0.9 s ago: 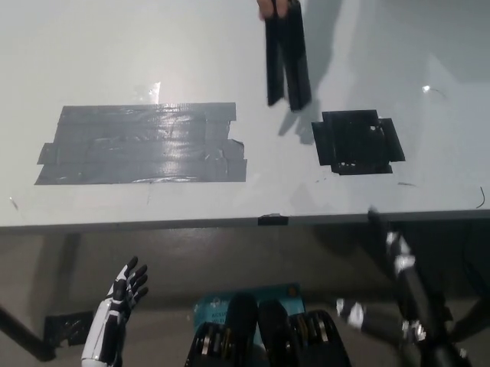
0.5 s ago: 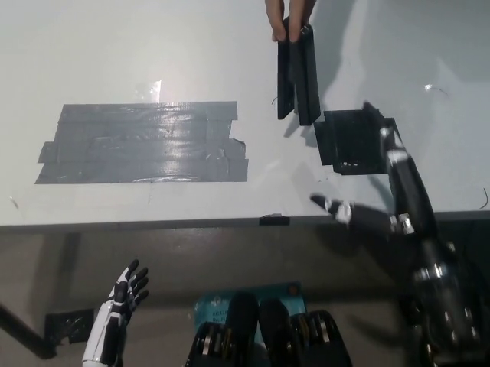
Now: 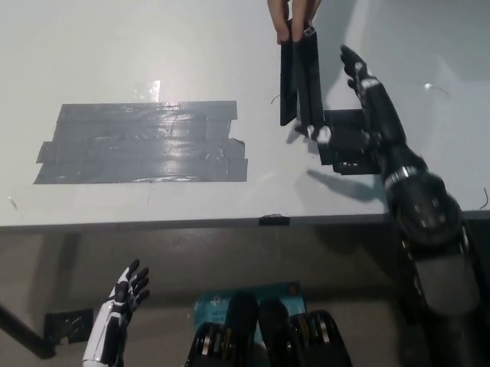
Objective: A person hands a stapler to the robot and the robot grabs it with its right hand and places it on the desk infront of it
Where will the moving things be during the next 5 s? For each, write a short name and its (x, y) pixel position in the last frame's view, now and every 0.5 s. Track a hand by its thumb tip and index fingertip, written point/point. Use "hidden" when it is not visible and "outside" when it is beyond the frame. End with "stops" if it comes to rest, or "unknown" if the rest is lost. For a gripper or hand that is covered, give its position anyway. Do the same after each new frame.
black stapler: (301, 78) (319, 73) (312, 73) (308, 67) (302, 60) (283, 129) (296, 151) (304, 161) stops
left robot hand: (122, 283)/(137, 261) (124, 278)/(139, 256) (125, 277)/(140, 255) (126, 276)/(140, 254) (127, 274)/(142, 252) (129, 269)/(143, 245) (132, 267)/(153, 248) (133, 267)/(157, 249) (134, 265)/(159, 249) (136, 258)/(161, 241) (139, 260)/(153, 238)
right robot hand: (296, 128)/(343, 47) (280, 93)/(325, 14) (283, 92)/(321, 46) (286, 83)/(319, 54) (281, 70)/(312, 30) (276, 151)/(281, 102) (295, 171)/(286, 125) (297, 177)/(290, 121) (315, 154)/(298, 84) (329, 41)/(413, 0) (328, 264)/(364, 131)
human hand: (308, 25)/(296, 41) (322, 12)/(310, 28) (311, 18)/(297, 35) (305, 21)/(289, 40) outside outside outside outside outside outside outside

